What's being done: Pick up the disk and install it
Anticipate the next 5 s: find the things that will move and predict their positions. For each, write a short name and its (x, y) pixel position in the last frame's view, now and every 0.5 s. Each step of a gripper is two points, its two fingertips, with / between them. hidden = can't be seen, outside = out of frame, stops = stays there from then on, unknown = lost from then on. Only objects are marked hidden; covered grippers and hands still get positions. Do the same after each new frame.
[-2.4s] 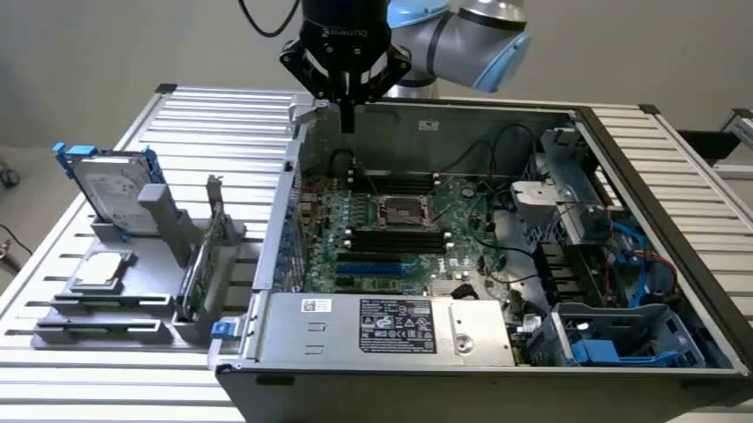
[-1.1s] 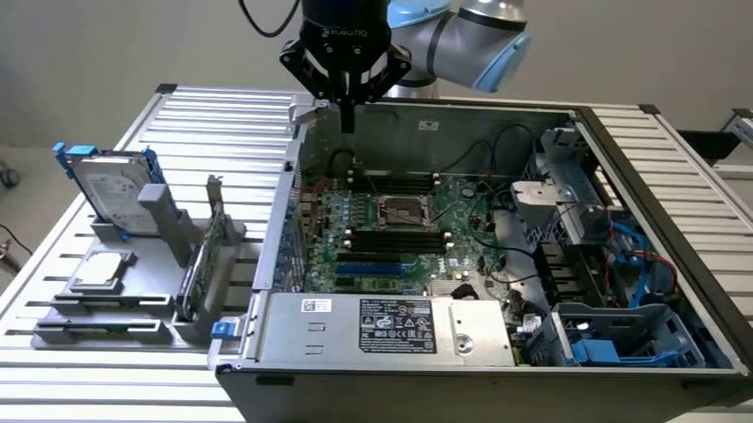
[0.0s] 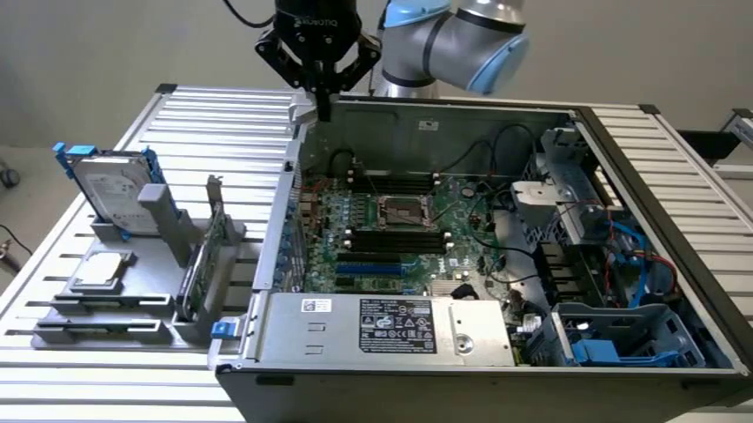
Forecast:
gripper: (329, 122)/(329, 122) (316, 114)/(315, 114) (300, 109)/(300, 109) (282, 107)/(282, 107) (264, 107)/(264, 107) (246, 108)/(246, 108) (229, 108)/(228, 108) (211, 108)/(210, 108) (193, 108)/(192, 108) (175, 108)/(174, 107) (157, 108)/(157, 108)

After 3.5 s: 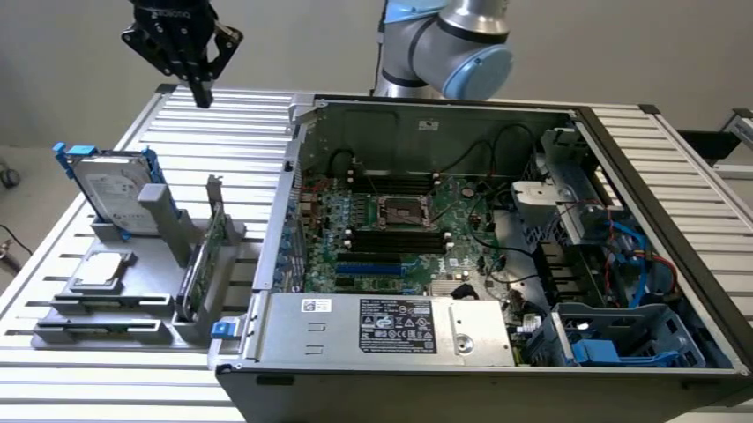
gripper: (211, 108)/(210, 108) (193, 108)/(192, 108) (175, 108)/(174, 107) (157, 108)/(157, 108) (140, 108)/(139, 108) (121, 108)/(121, 107) (111, 107)/(110, 107) (111, 107)/(110, 107) (110, 107)/(110, 107) (109, 108)/(108, 108) (101, 109)/(100, 109)

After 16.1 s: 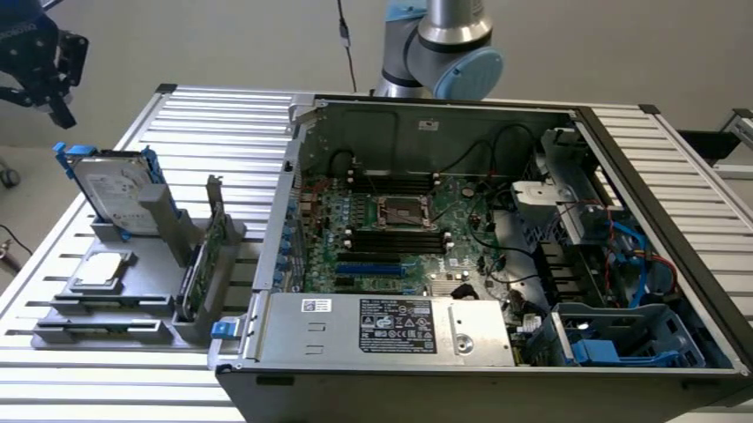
gripper: (70, 129)/(70, 129) (71, 131)/(71, 131) (71, 132)/(71, 132) (72, 133)/(72, 133) (73, 133)/(73, 134) (74, 134)/(73, 134) (76, 134)/(76, 135) (78, 137)/(78, 137) (79, 136)/(75, 141) (82, 132)/(71, 146) (87, 131)/(70, 153)

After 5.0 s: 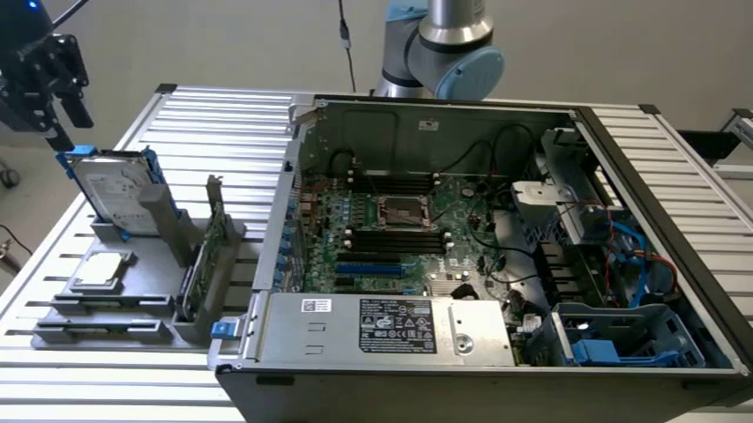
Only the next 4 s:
gripper: (87, 131)/(70, 153) (91, 137)/(74, 159) (94, 143)/(78, 165) (97, 149)/(81, 171) (100, 154)/(85, 176) (103, 159)/(88, 182) stops

